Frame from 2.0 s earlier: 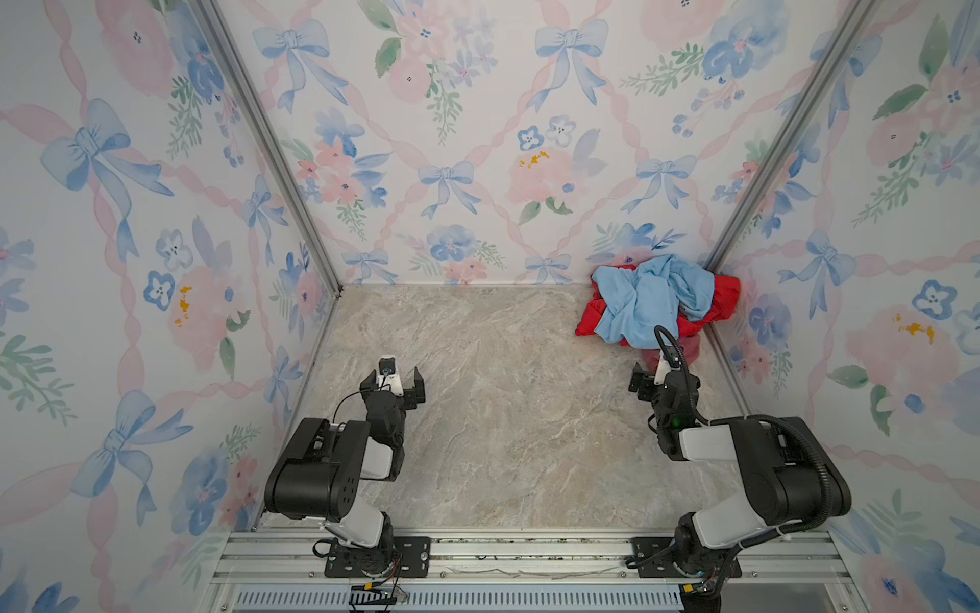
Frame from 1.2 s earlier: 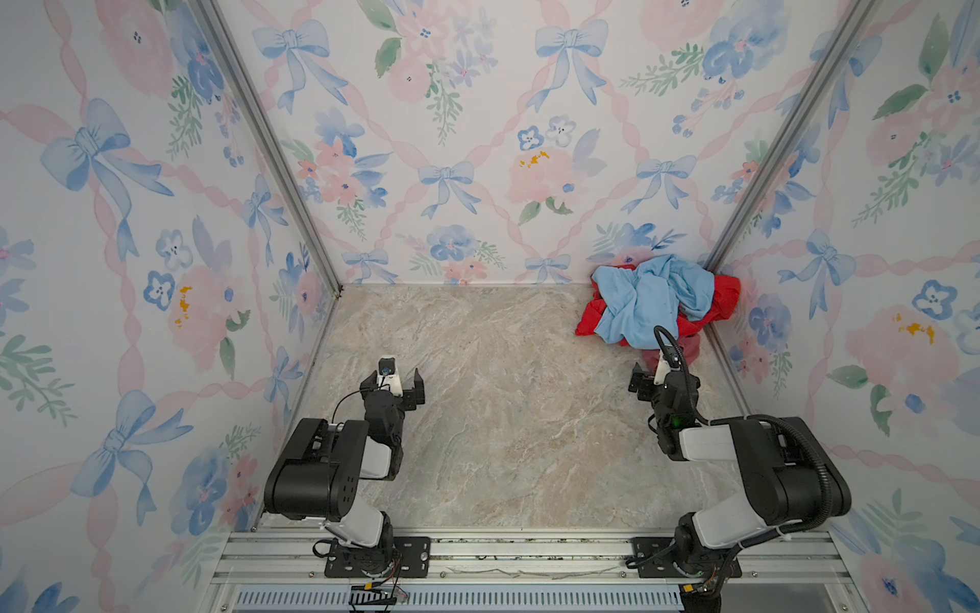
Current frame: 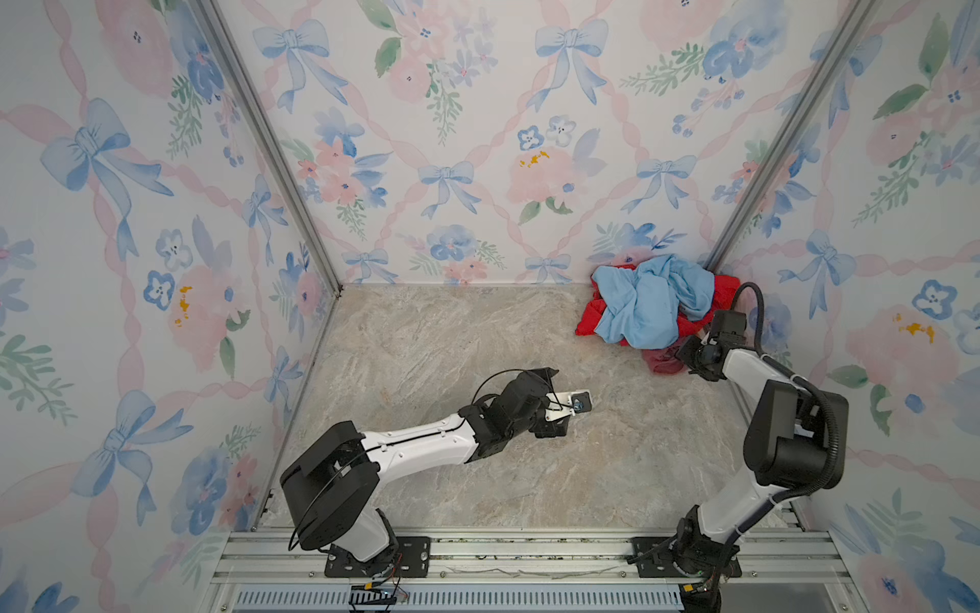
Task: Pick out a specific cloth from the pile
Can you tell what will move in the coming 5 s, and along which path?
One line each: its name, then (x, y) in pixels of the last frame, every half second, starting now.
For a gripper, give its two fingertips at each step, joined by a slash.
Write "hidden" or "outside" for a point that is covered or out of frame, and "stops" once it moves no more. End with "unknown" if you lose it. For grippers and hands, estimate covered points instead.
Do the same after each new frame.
dusty pink cloth: (671, 346) (671, 346) (683, 334) (640, 315) (533, 342) (467, 360) (468, 359) (469, 358) (412, 333) (419, 346) (432, 353)
left gripper: (559, 371)/(568, 420) (559, 362)/(573, 412) (554, 356)/(569, 405) (519, 333)/(543, 372) (479, 310)/(508, 335) (452, 305)/(472, 319) (464, 327)/(474, 340) (468, 332)/(478, 345) (413, 309)/(436, 314) (435, 326)/(455, 336) (445, 320)/(450, 334)
right gripper: (675, 352)/(691, 339) (672, 351)/(684, 340) (699, 295)/(707, 287) (661, 250)/(672, 253) (589, 282)/(605, 299) (552, 341)/(571, 368) (569, 398)/(586, 429) (578, 416)/(593, 449) (578, 416)/(592, 448) (581, 415)/(594, 447) (588, 415)/(601, 449)

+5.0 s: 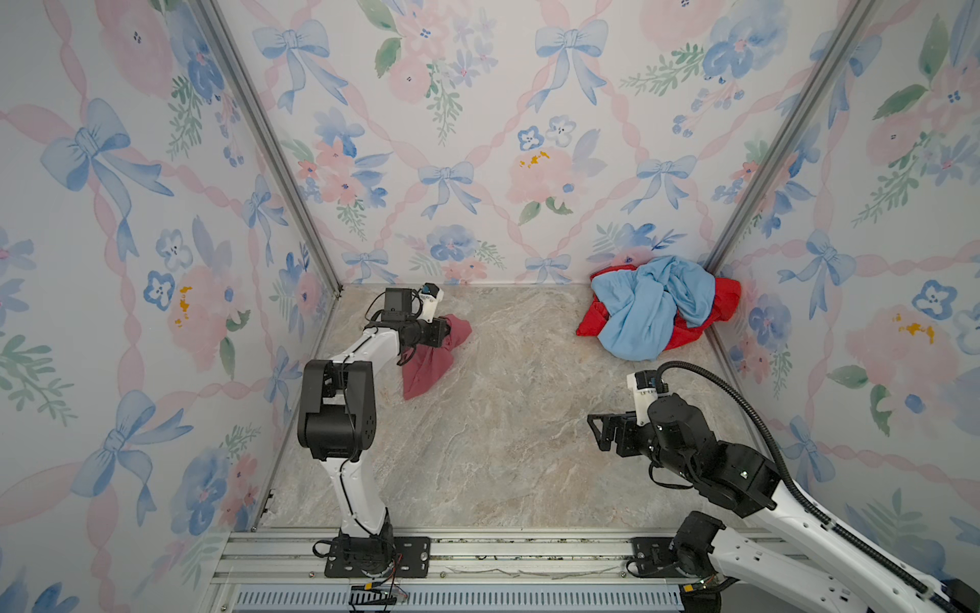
dusty pink cloth: (432, 352) (423, 346) (420, 346) (425, 350) (431, 352) (435, 343) (437, 339) (422, 340) (402, 327) (416, 337) (420, 354)
left gripper: (444, 319)/(449, 333) (412, 316)/(420, 331) (413, 328)/(420, 343) (422, 330)/(429, 346) (431, 332)/(438, 348) (434, 328)/(441, 343) (437, 323)/(443, 337) (417, 319)/(425, 333) (400, 326)/(427, 329) (428, 335)/(453, 342) (427, 346)/(446, 357)
right gripper: (588, 415)/(602, 449) (583, 417)/(597, 449) (586, 417)/(600, 449) (584, 418)/(598, 450) (582, 418)/(596, 451) (584, 418)/(598, 451) (593, 420)/(608, 454) (599, 421)/(615, 456) (593, 420)/(609, 454) (601, 419)/(616, 455) (605, 420)/(620, 457)

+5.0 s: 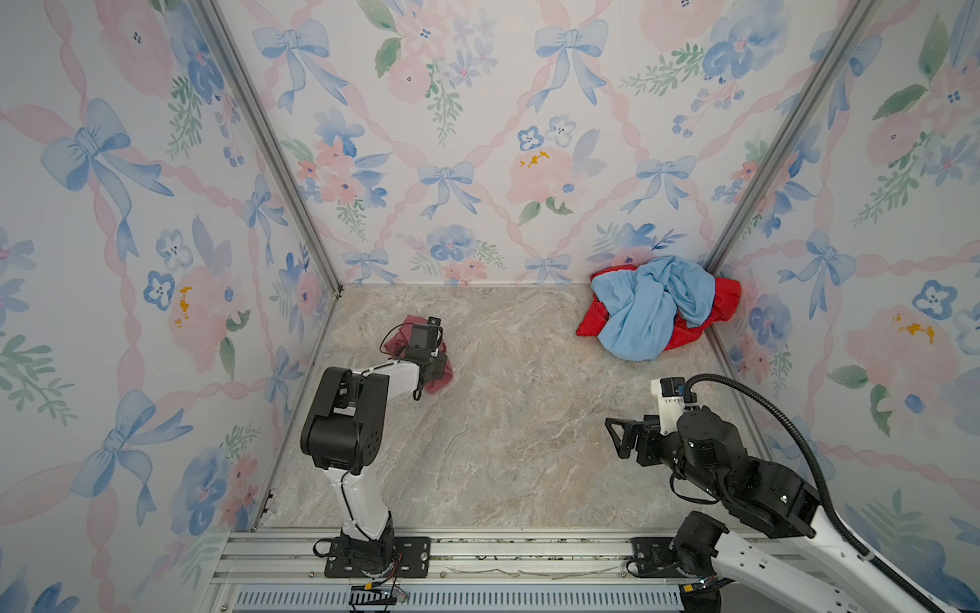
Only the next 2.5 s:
left gripper: (427, 346)/(446, 357) (425, 342)/(443, 352) (384, 366)/(424, 367) (358, 391)/(401, 380) (369, 372)/(415, 372) (369, 372)/(415, 372)
right gripper: (605, 420)/(620, 457) (603, 411)/(617, 445) (630, 390)/(634, 424) (669, 398)/(658, 429) (666, 403)/(652, 429) (629, 374)/(625, 400)

